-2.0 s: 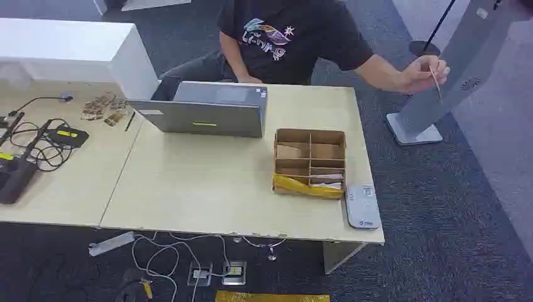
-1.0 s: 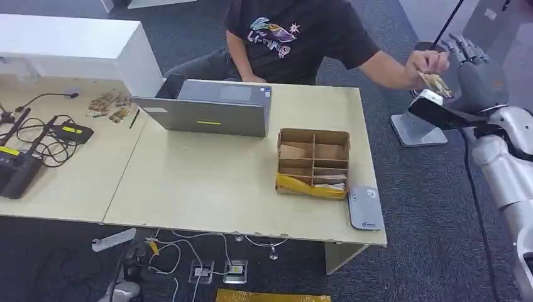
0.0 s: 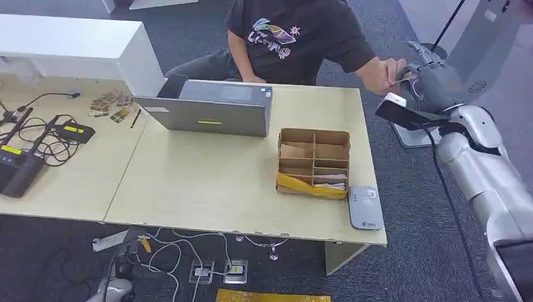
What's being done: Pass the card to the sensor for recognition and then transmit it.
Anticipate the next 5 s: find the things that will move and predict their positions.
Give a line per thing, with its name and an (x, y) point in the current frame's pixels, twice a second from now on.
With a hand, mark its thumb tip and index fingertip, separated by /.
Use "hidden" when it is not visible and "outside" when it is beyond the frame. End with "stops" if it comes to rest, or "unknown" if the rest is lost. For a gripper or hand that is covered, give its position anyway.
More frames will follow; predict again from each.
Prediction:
yellow printed card: (403, 80) (401, 85) (394, 98) (398, 128) (384, 175) (375, 184) (374, 191) (373, 198) (374, 196) (379, 195) (410, 121)
right robot hand: (403, 93)/(403, 70) (406, 89)/(403, 77) (399, 101)/(395, 89) (403, 132)/(396, 121) (389, 179)/(381, 169) (379, 187)/(370, 178) (379, 194)/(369, 185) (378, 200)/(369, 192) (379, 199)/(370, 190) (384, 198)/(376, 190) (418, 124)/(412, 113)
human hand on the right: (389, 84)/(393, 80) (352, 63)/(351, 53) (294, 97)/(298, 106) (287, 101)/(292, 110) (286, 105)/(291, 114) (285, 106)/(290, 115) (285, 107)/(289, 116) (285, 108)/(289, 117) (286, 109)/(289, 118) (286, 111)/(289, 119) (291, 107)/(294, 116)

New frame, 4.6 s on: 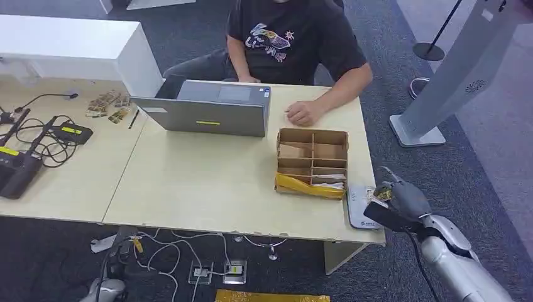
yellow printed card: (381, 194) (417, 103) (439, 48) hidden (365, 8) (338, 46) (300, 103) (297, 116) stops
right robot hand: (386, 198)/(377, 189) (426, 105)/(420, 94) (450, 50)/(446, 37) outside (373, 13)/(371, 3) (361, 31)/(365, 4) (336, 52)/(353, 5) (317, 77)/(334, 30) (314, 131)/(319, 83) (315, 168)/(312, 120) (320, 172)/(310, 130)
left robot hand: (156, 272)/(129, 228) (159, 271)/(133, 227) (163, 271)/(137, 226) (167, 270)/(142, 224) stops
human hand on the right: (286, 111)/(289, 119) (292, 106)/(295, 115) (317, 85)/(317, 80) (370, 41)/(365, 2) (354, 27)/(342, 24) (336, 51)/(328, 60) (310, 102)/(314, 108) (304, 118)/(307, 126) (300, 117)/(299, 125) stops

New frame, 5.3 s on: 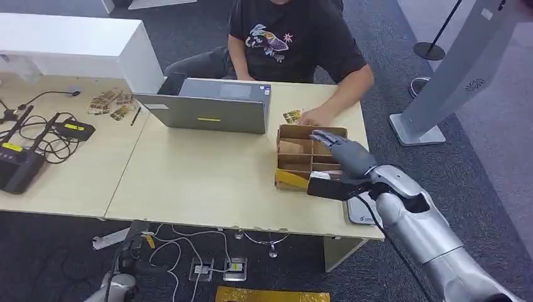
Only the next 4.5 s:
thin pale card: (329, 176) (329, 176) (329, 176) (329, 176) (329, 176) (328, 171) (326, 165) (328, 159) (359, 97) (369, 61)
right robot hand: (322, 176)/(309, 136) (325, 180)/(312, 142) (330, 180)/(318, 142) (333, 181)/(322, 144) (330, 181)/(321, 146) (326, 174)/(323, 158) (324, 168)/(323, 159) (327, 162)/(327, 153) (360, 102)/(357, 93) (372, 65)/(366, 57)
human hand on the right: (300, 117)/(298, 124) (300, 117)/(298, 124) (300, 117)/(298, 124) (300, 117)/(298, 124) (300, 117)/(298, 124) (300, 117)/(299, 126) (301, 121)/(302, 129) (311, 122)/(312, 129) (329, 91)/(330, 107) (348, 66)/(343, 80)

